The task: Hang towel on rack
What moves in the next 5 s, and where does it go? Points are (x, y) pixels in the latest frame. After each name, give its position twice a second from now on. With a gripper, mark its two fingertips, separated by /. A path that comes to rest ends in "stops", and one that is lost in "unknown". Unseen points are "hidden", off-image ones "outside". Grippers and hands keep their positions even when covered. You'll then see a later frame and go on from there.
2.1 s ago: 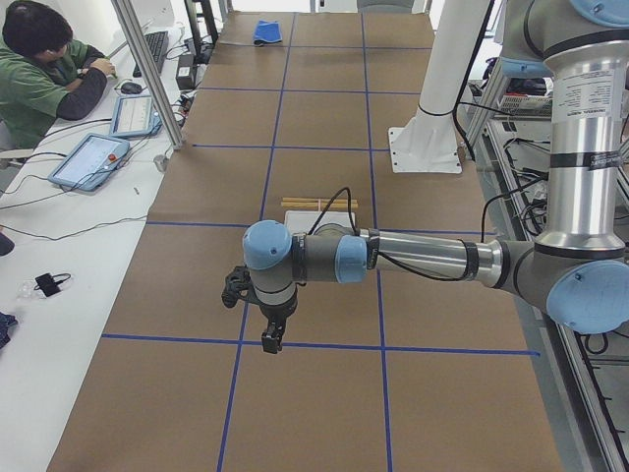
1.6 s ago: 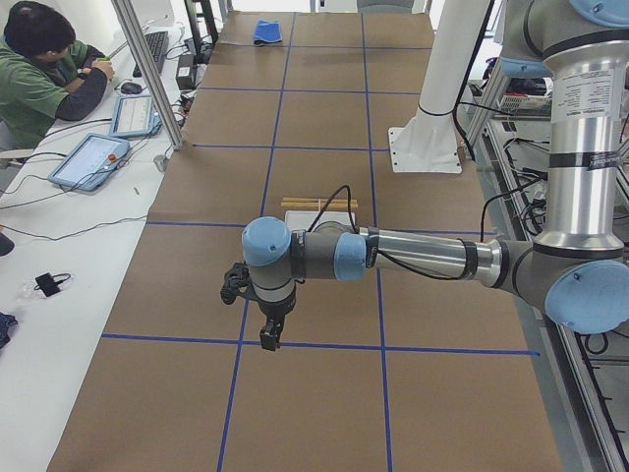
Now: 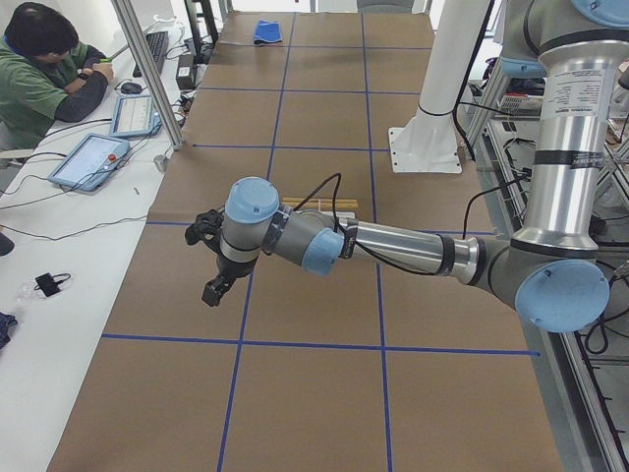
blue towel: (267, 32) (267, 32) (267, 32) (267, 32) (267, 32) (266, 33) (261, 34) (257, 35) (253, 36) (254, 52) (257, 64)
robot's left gripper: (216, 302)/(241, 276) (219, 307)/(245, 281) (222, 309)/(247, 283) (225, 312)/(251, 286) (226, 313)/(252, 287) (228, 314)/(253, 288) (228, 315)/(253, 289) (228, 315)/(253, 288) (225, 301)/(247, 273) (211, 248)/(235, 222) (226, 188)/(242, 162)
robot's right gripper: (293, 6)/outside (272, 32)/(269, 20) (267, 43)/(264, 29) (266, 45)/(263, 32) (264, 43)/(263, 37) (261, 35)/(261, 35) (257, 23)/(257, 23) (255, 17)/(255, 17) (251, 15)/(251, 15) (253, 28)/(253, 28) (255, 43)/(255, 43)

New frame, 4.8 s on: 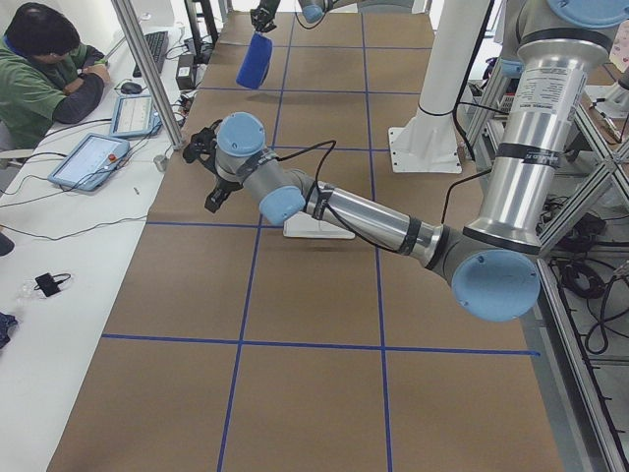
blue towel: (255, 62) (261, 67) (271, 77) (289, 97) (297, 114) (299, 125) (298, 128) (297, 131) (296, 131) (294, 132) (291, 136)
robot's left gripper: (216, 208)/(237, 182) (241, 165)/(248, 139) (255, 141)/(251, 115) (271, 128)/(263, 105) (282, 127)/(273, 105) (288, 124)/(280, 104) (295, 127)/(288, 110) (295, 128)/(289, 114) (292, 122)/(292, 122) stops
robot's right gripper: (254, 39)/(254, 38) (259, 49)/(259, 48) (275, 58)/(274, 58) (289, 75)/(288, 75) (300, 90)/(300, 90) (304, 98)/(303, 97) (303, 101)/(303, 100) (303, 101)/(302, 101) (303, 101)/(303, 101) (303, 101)/(303, 101) (307, 101)/(300, 95)

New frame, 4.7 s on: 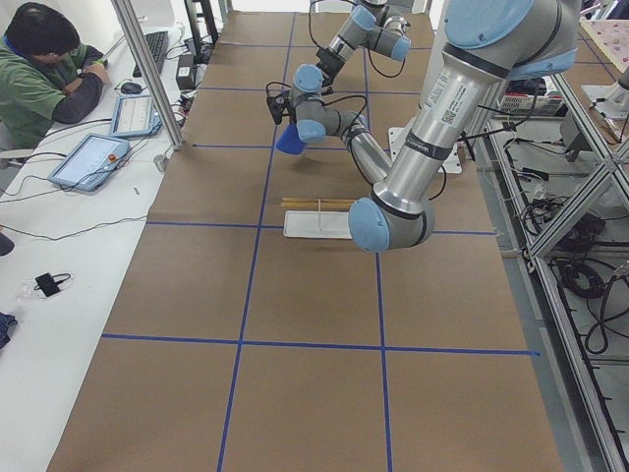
blue towel: (294, 132) (289, 138) (284, 144) (283, 157) (282, 171) (284, 182) (289, 191) (294, 200) stops
robot's left gripper: (292, 121)/(292, 121) (289, 122)/(289, 122) (283, 129)/(283, 129) (281, 138)/(281, 138) (278, 152)/(278, 152) (292, 168)/(293, 168) (300, 186)/(300, 186) (296, 203)/(297, 202) (292, 212)/(300, 197) (273, 234)/(286, 208) (251, 301)/(269, 272)
robot's right gripper: (304, 101)/(303, 100) (310, 100)/(298, 89) (298, 84)/(281, 71) (274, 69)/(262, 57) (261, 54)/(253, 46) (259, 47)/(252, 38) (264, 28)/(260, 21) (281, 16)/(276, 7) (291, 13)/(287, 5) (303, 13)/(300, 3) (307, 9)/(305, 0)

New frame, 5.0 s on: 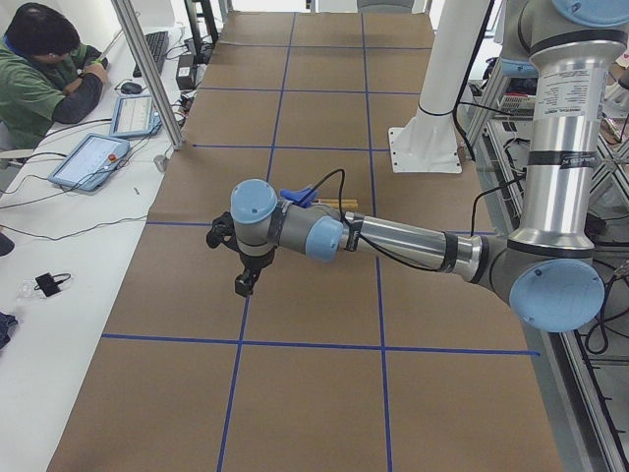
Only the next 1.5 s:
robot's left gripper: (250, 293)/(268, 265) (267, 367)/(279, 332) (278, 377)/(289, 341) (281, 375)/(292, 340)

